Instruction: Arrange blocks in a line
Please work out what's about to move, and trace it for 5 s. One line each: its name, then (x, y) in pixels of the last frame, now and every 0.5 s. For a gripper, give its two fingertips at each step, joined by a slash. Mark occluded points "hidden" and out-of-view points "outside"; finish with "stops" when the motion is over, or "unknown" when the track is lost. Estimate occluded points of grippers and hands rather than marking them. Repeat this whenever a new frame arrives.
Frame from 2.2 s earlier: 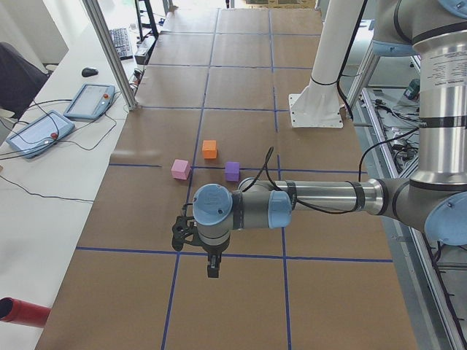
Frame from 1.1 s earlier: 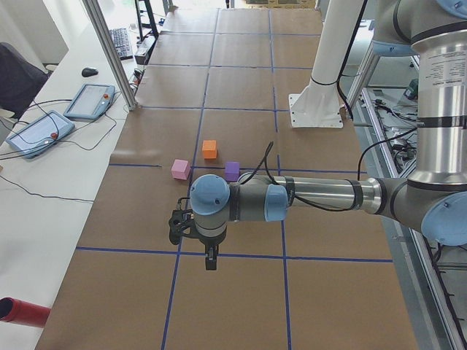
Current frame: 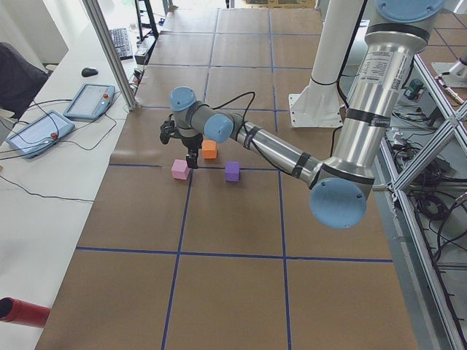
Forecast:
orange block: (209, 149) (209, 149) (209, 149) (209, 149) (209, 149) (209, 149) (210, 149) (203, 145) (199, 146) (199, 155) (200, 165)
robot's left gripper: (195, 169)/(200, 151) (208, 148)/(209, 132) (208, 151)/(208, 136) (209, 151)/(208, 137) (209, 154)/(209, 140) (209, 155)/(209, 141) (211, 157)/(211, 144) (207, 151)/(207, 141) (199, 156)/(201, 147) (201, 172)/(203, 162) (200, 177)/(202, 168)

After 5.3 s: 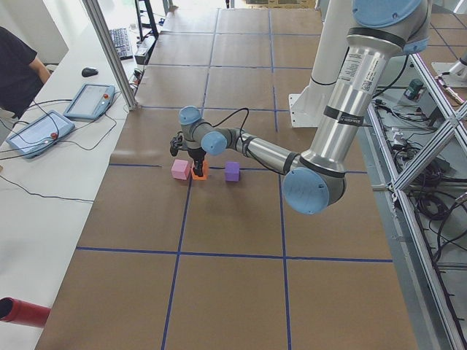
robot's left gripper: (201, 177)/(203, 167) (204, 176)/(206, 167) (206, 177)/(207, 167) (206, 177)/(208, 167) (206, 177)/(208, 166) (206, 179)/(208, 163) (204, 173)/(207, 157) (196, 167)/(198, 150) (177, 171)/(182, 153) (162, 208)/(170, 186) (166, 245)/(172, 219)

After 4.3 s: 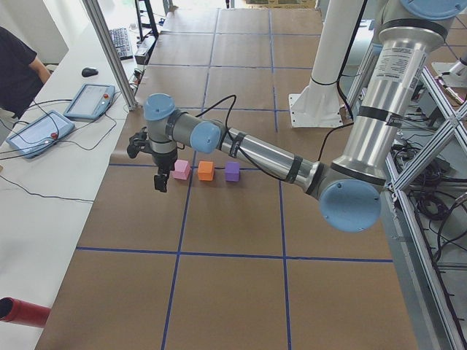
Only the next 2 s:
robot's left gripper: (164, 190)/(172, 171) (164, 238)/(170, 213) (178, 256)/(182, 229) (209, 261)/(211, 233) (220, 263)/(220, 234)

